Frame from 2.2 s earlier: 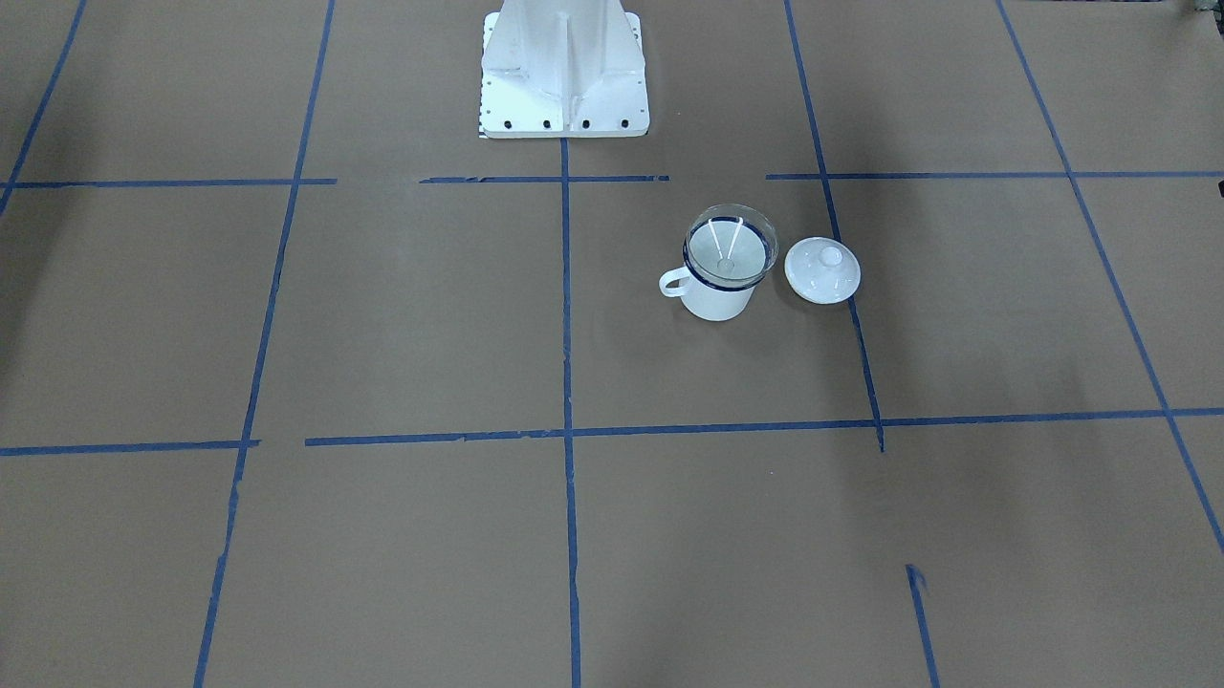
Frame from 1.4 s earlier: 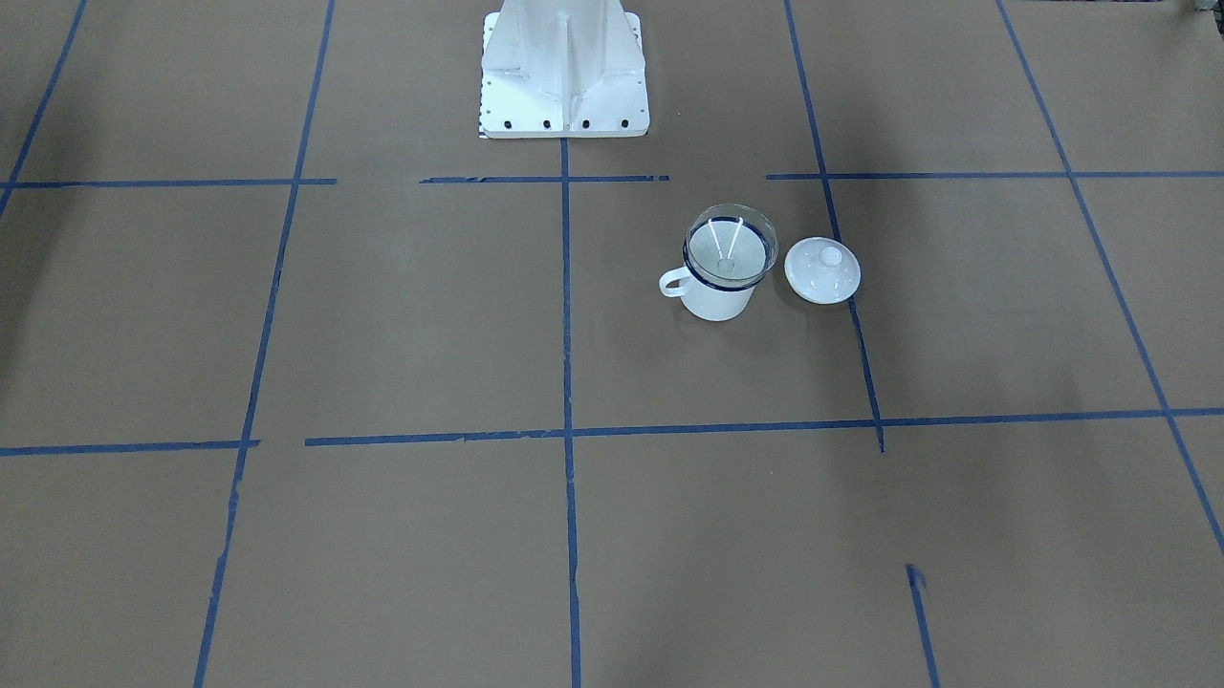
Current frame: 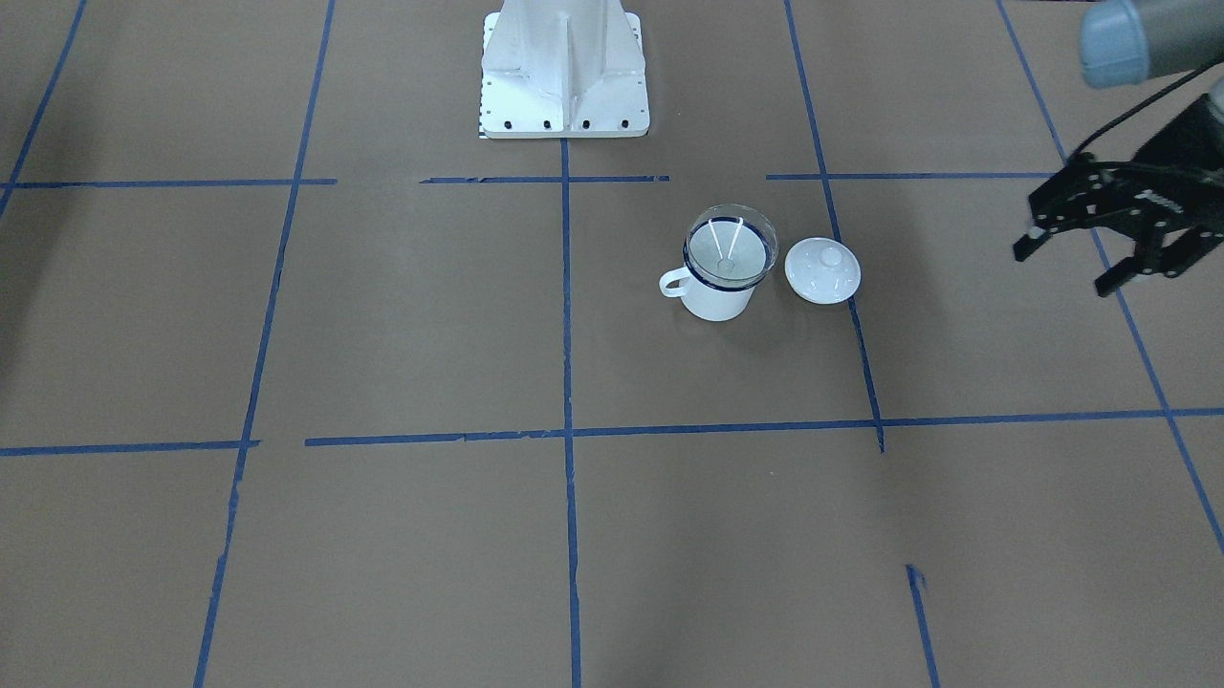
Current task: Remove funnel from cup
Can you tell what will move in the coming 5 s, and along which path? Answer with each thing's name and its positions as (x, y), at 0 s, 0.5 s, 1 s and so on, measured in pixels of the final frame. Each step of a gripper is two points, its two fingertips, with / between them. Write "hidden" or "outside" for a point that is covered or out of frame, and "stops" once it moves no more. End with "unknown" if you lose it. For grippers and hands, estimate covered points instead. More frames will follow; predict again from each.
clear funnel: (729, 247) (729, 247) (729, 247) (729, 247) (729, 247) (730, 250) (738, 241) (750, 229) (778, 387) (798, 519) (796, 542)
robot's left gripper: (1100, 290)/(1022, 257) (849, 273)/(775, 261) (746, 245)/(678, 248) (724, 251)/(671, 257) (710, 255)/(673, 259) (696, 259)/(682, 261) (708, 225)/(705, 226) (709, 233)/(706, 234) (746, 379)/(745, 380) (804, 530)/(804, 531) (802, 564)/(801, 567)

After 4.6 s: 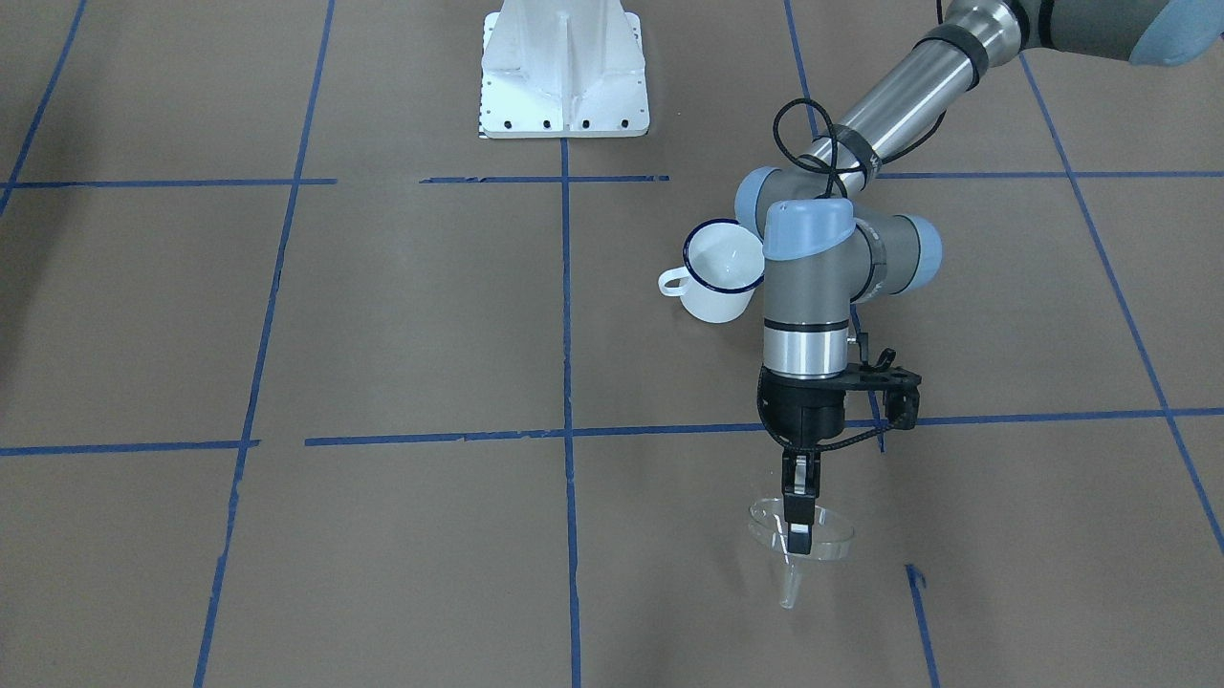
robot's left gripper: (803, 547)/(802, 548) (801, 559)/(799, 569) (802, 497)/(776, 527) (839, 364)/(778, 371) (934, 275)/(861, 277) (912, 271)/(845, 273) (873, 265)/(811, 264) (868, 261)/(807, 260) (860, 263)/(808, 262) (849, 265)/(816, 264) (842, 263)/(819, 262)

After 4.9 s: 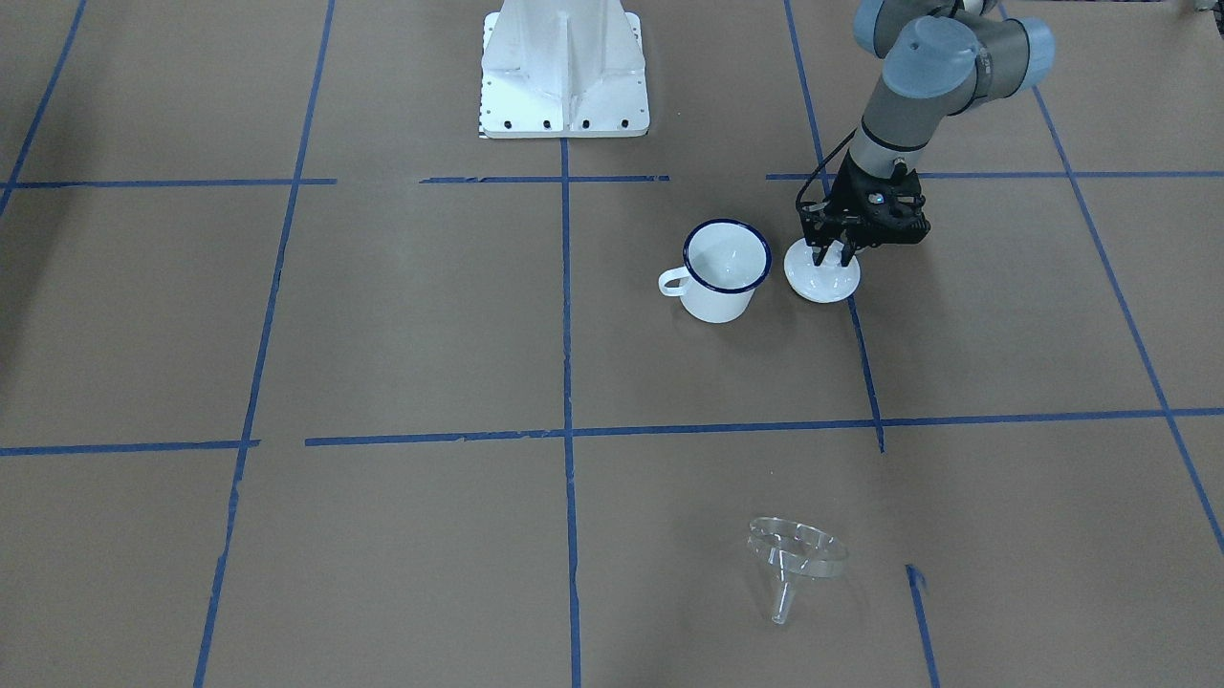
white lid with knob: (822, 269) (805, 255) (788, 241) (771, 230) (755, 235) (739, 240) (725, 245) stops
robot's left gripper: (842, 264)/(819, 263) (852, 236)/(829, 235) (850, 210)/(824, 209) (785, 228)/(759, 230) (763, 245)/(738, 248) (749, 238)/(724, 241) stops

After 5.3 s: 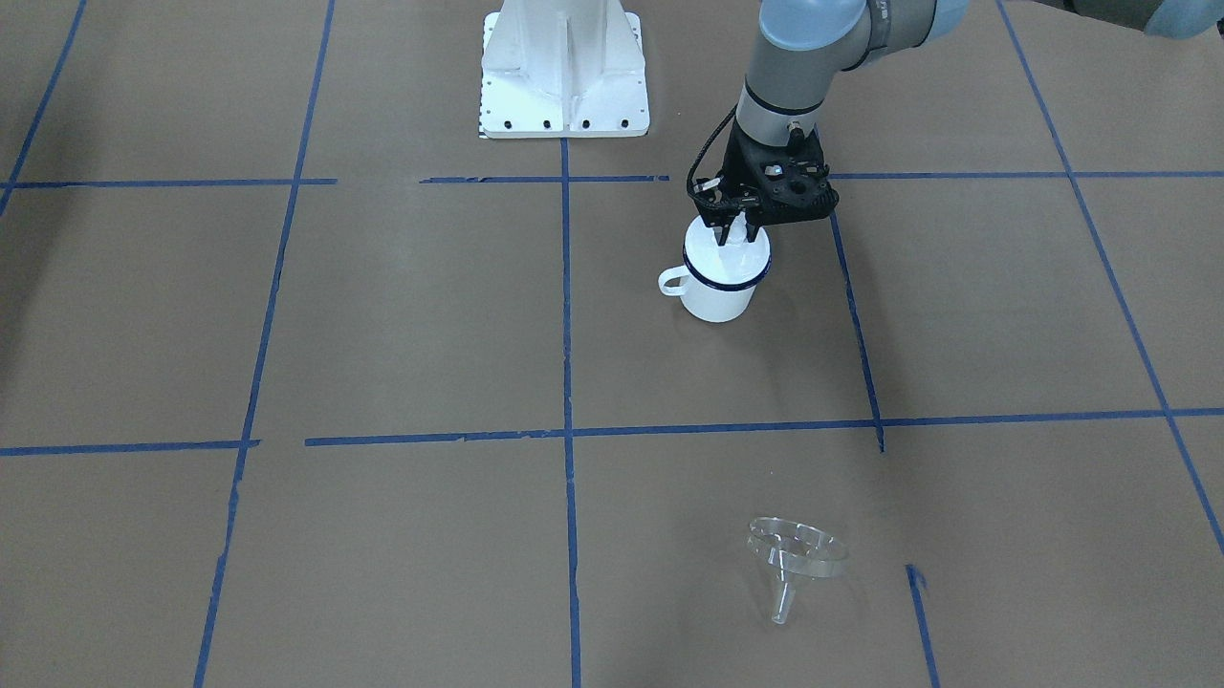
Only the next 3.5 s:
robot's left gripper: (748, 241)/(724, 244) (752, 240)/(720, 244) (773, 233)/(712, 240) (903, 247)/(830, 235) (1198, 254)/(1113, 237) outside outside outside

